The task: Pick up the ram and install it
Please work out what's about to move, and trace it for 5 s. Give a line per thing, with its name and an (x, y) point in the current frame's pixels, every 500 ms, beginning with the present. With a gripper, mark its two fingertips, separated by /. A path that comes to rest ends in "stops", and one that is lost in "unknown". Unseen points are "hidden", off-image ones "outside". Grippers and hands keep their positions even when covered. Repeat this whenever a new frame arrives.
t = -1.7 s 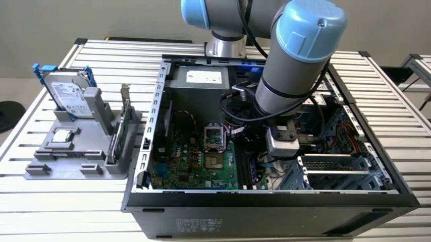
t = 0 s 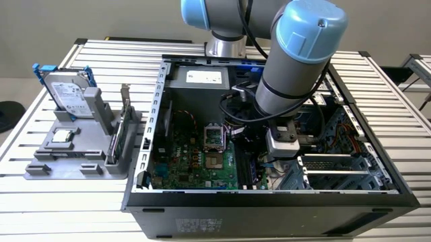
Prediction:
gripper: (252, 159)/(252, 159) (252, 159)/(252, 159) (252, 159)/(252, 159) (251, 160)/(251, 160) (251, 160)/(251, 160) (251, 160)/(251, 160) (251, 160)/(251, 160) (251, 160)/(251, 160) (251, 160)/(251, 160) (234, 157)/(271, 158) (234, 156)/(271, 158)

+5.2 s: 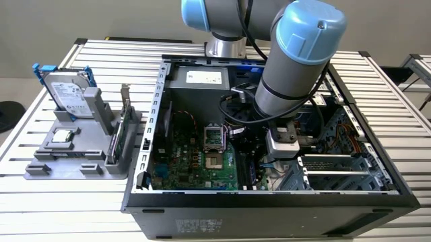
gripper: (234, 156)/(271, 158) (234, 156)/(271, 157) (235, 152)/(273, 153) (236, 147)/(275, 149) (236, 146)/(276, 148) (255, 151)/(255, 151) stops

